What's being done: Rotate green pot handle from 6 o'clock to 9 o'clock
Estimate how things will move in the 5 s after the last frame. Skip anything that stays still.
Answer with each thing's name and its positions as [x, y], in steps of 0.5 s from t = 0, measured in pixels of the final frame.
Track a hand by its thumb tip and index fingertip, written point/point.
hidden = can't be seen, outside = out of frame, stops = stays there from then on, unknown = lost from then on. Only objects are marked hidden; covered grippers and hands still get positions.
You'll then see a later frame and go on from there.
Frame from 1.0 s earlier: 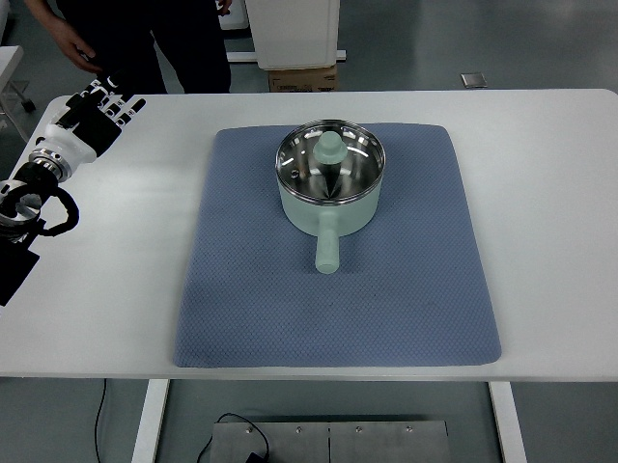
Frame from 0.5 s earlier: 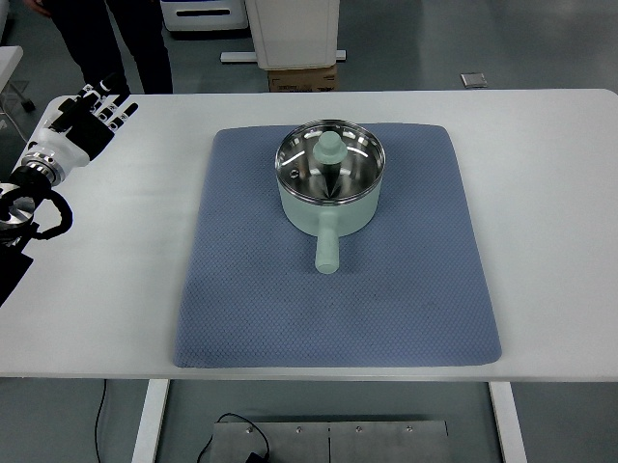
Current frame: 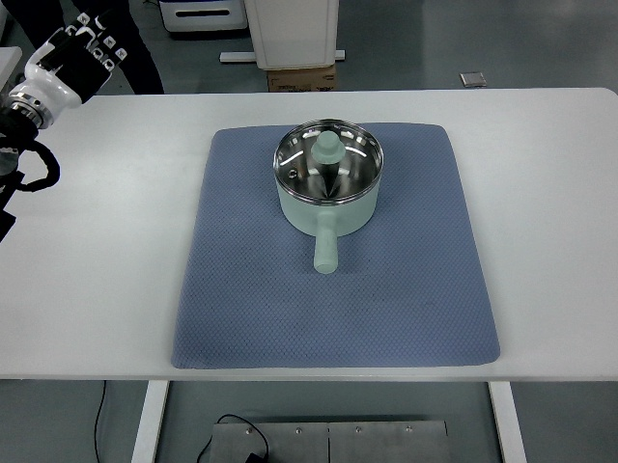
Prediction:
green pot with lid: [330, 183] [330, 183] [330, 183] [330, 183] [330, 183] [330, 183] [328, 183] [325, 183] [322, 182] [318, 181] [317, 180]
black and white robot hand: [112, 31]/[108, 12] [306, 15]/[295, 0] [403, 142]/[427, 76] [416, 239]/[459, 165] [360, 295]/[420, 232] [338, 308]/[402, 248] [319, 304]/[383, 245] [296, 295]/[358, 237] [272, 286]/[332, 229] [243, 283]/[301, 228] [222, 263]/[275, 207]

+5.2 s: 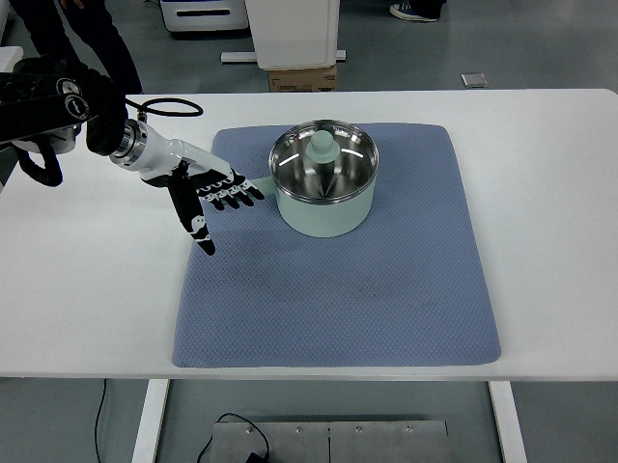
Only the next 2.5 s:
black and white robot hand: [212, 254]/[264, 198] [198, 244]/[247, 187] [207, 231]/[258, 173] [226, 194]/[272, 136] [181, 104]/[203, 70] [136, 14]/[133, 4]

